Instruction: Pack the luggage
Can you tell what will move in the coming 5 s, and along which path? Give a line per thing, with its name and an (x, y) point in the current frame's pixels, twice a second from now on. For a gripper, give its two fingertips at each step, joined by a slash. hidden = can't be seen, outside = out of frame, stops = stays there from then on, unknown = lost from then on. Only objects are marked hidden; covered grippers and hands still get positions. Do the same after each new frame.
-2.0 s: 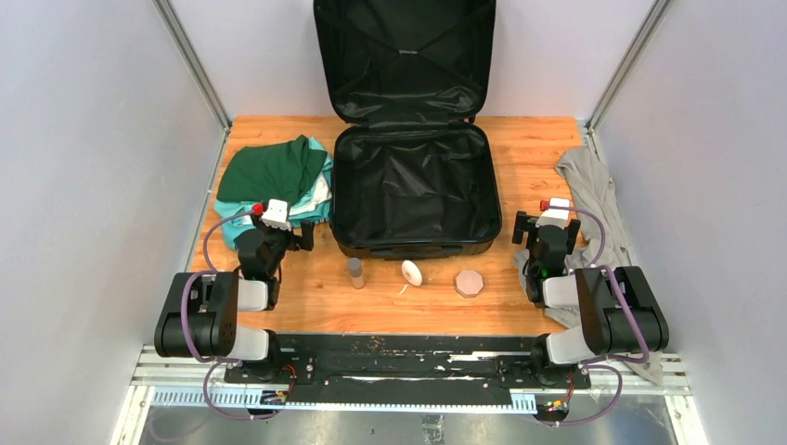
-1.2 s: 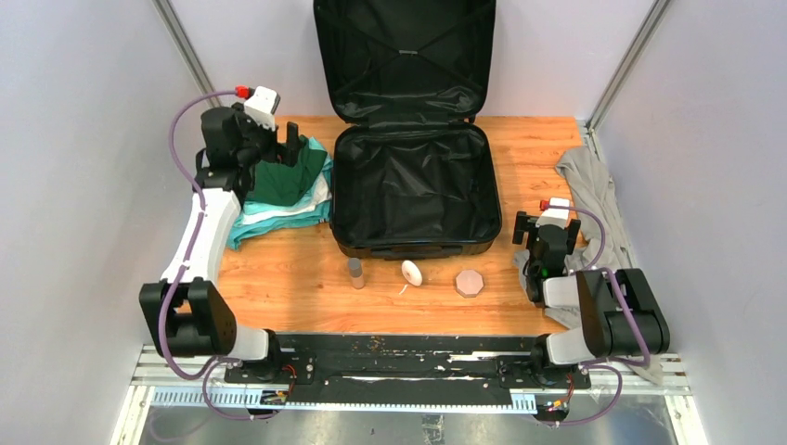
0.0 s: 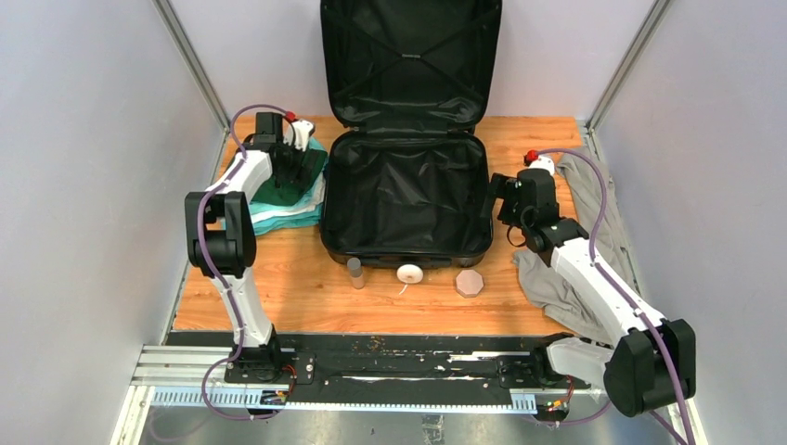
dark green garment: (275, 173) (275, 173) (275, 172) (278, 169) (285, 177) (289, 182) (285, 178) (285, 172) (291, 166) (340, 171) (380, 183)
robot's left gripper: (287, 172)/(309, 181) (303, 173)/(309, 175) (304, 173)/(306, 174) (296, 155)/(296, 155) (280, 158)/(310, 170) (298, 174)/(323, 190) (313, 176)/(314, 177) (296, 163)/(296, 163) (300, 149)/(300, 149) (370, 156)/(371, 156) (410, 171)/(411, 171)
robot's right gripper: (486, 202)/(520, 209) (480, 181)/(515, 185) (459, 178)/(494, 181) (426, 174)/(459, 177) (394, 185)/(427, 187) (399, 187)/(431, 189) (398, 189)/(429, 191) (398, 189)/(428, 192) (394, 187)/(424, 191) (413, 181)/(441, 192) (432, 183)/(458, 199)

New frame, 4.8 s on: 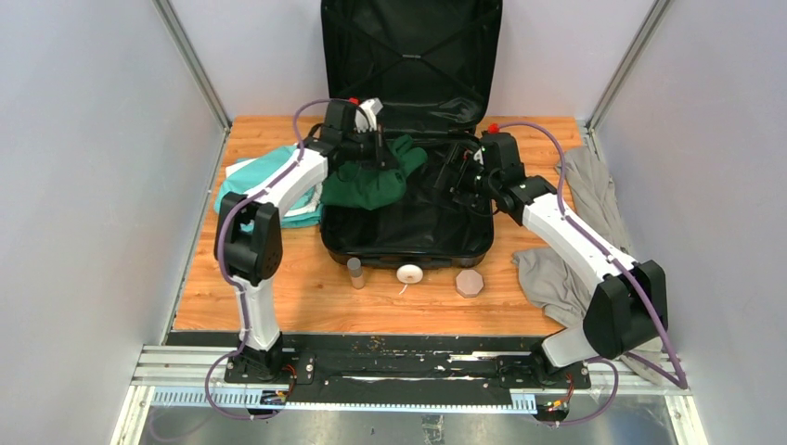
dark green garment: (371, 177) (397, 195) (397, 193) (396, 193) (391, 197) (385, 203) (389, 201) (398, 194) stops
peach tube with gray cap: (355, 273) (355, 273) (355, 273) (355, 273) (353, 276) (346, 298) (336, 316) (327, 313) (316, 310) (309, 309) (307, 309)
white oval bottle: (409, 274) (409, 274) (409, 274) (409, 274) (408, 285) (406, 306) (403, 315) stops
robot's left gripper: (398, 164)/(398, 164) (409, 174)/(430, 170) (331, 133)/(357, 134) (304, 177)/(331, 179) (303, 176)/(328, 181) (276, 164)/(304, 167) (270, 172)/(298, 178) (290, 179)/(316, 187) (291, 176)/(306, 181) (297, 179)/(298, 179) (275, 143)/(275, 143)
robot's right gripper: (426, 182)/(453, 197) (437, 182)/(463, 198) (420, 179)/(437, 188) (410, 204)/(430, 211) (416, 193)/(438, 199) (419, 192)/(441, 197) (434, 172)/(450, 176) (455, 145)/(468, 150) (435, 147)/(449, 151) (435, 160)/(449, 164) (440, 165)/(454, 170)

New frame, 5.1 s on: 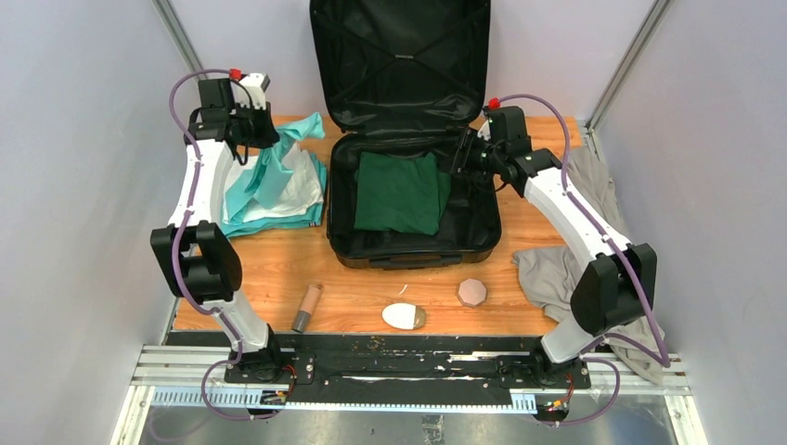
light turquoise garment: (269, 168) (314, 180) (360, 192) (383, 194) (395, 196) (399, 200) (404, 204) (410, 212) stops
robot's left gripper: (278, 137)/(278, 137) (339, 145)/(339, 145) (404, 167)/(404, 167) (434, 176)/(434, 176) (440, 127)/(440, 127) (408, 159)/(408, 159) (411, 171)/(415, 175) (402, 172)/(423, 185) (294, 146)/(321, 153) (295, 189)/(321, 192) (304, 190)/(313, 191)
robot's right gripper: (441, 168)/(454, 173) (438, 171)/(451, 177) (450, 177)/(463, 184) (454, 179)/(468, 188) (454, 177)/(468, 186) (455, 177)/(469, 186) (451, 179)/(465, 188) (448, 178)/(462, 187) (411, 206)/(420, 210) (406, 184)/(424, 188) (407, 191)/(422, 193)

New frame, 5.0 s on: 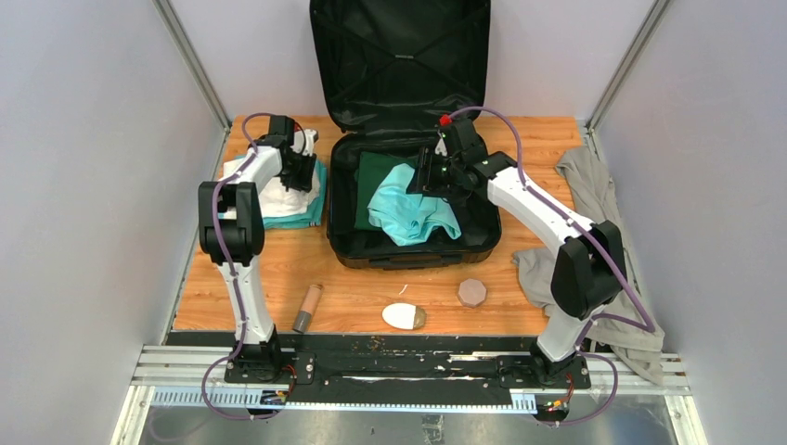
white garment: (271, 186) (268, 183) (272, 183) (322, 179) (350, 184) (382, 198) (400, 207) stops
robot's left gripper: (305, 190)/(311, 191) (295, 181)/(295, 181) (292, 167)/(292, 167) (331, 157)/(331, 157) (384, 158)/(384, 158) (423, 178)/(423, 178) (404, 190)/(423, 204) (305, 167)/(332, 179) (308, 191)/(336, 198) (297, 158)/(321, 162) (292, 192)/(319, 197)
robot's right gripper: (408, 191)/(422, 193) (412, 188)/(426, 191) (395, 191)/(413, 195) (367, 180)/(388, 192) (386, 164)/(401, 185) (431, 145)/(444, 167) (449, 150)/(465, 167) (415, 201)/(425, 208) (416, 192)/(436, 201) (420, 191)/(440, 199) (422, 192)/(443, 200)

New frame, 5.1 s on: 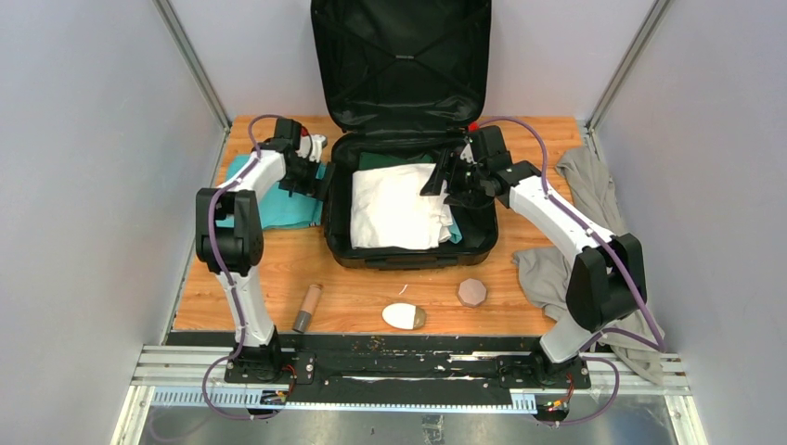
teal folded garment: (271, 195) (271, 195) (272, 194) (272, 194) (259, 189) (255, 196) (248, 196) (245, 195) (248, 192) (309, 173) (348, 177)
robot's left gripper: (299, 193)/(327, 200) (288, 192)/(315, 203) (298, 196)/(325, 204) (289, 196)/(316, 207) (297, 202)/(297, 202) (274, 202)/(300, 212) (276, 204)/(303, 218) (278, 207)/(294, 217) (280, 210)/(281, 210) (315, 169)/(315, 170) (376, 157)/(376, 157)

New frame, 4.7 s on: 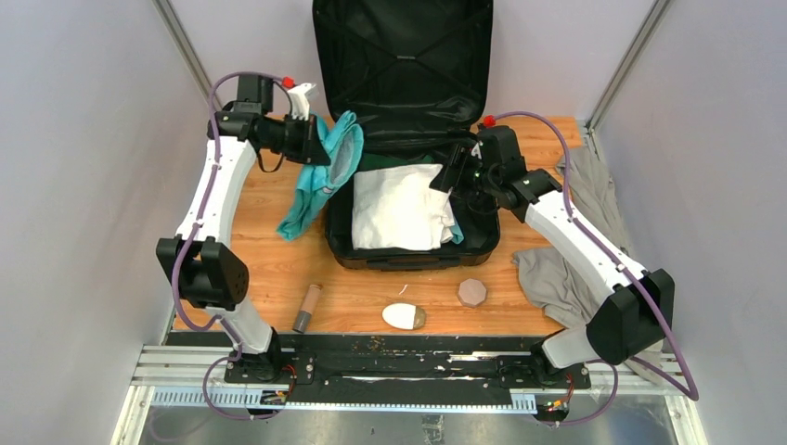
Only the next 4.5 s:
teal folded garment: (321, 172) (373, 182) (402, 192) stops
robot's left gripper: (330, 160)/(330, 160) (409, 169)/(409, 169) (422, 186)/(445, 186) (383, 148)/(402, 155) (375, 207)/(386, 216) (375, 234)/(385, 243) (284, 140)/(312, 151) (241, 177)/(271, 178) (231, 178)/(263, 183) (228, 186)/(261, 191)
robot's right gripper: (431, 184)/(451, 191) (442, 186)/(460, 194) (456, 185)/(475, 196) (447, 180)/(463, 189) (444, 190)/(451, 192) (436, 180)/(442, 182) (393, 162)/(423, 160) (306, 281)/(337, 265) (294, 295)/(327, 281) (293, 314)/(325, 301)

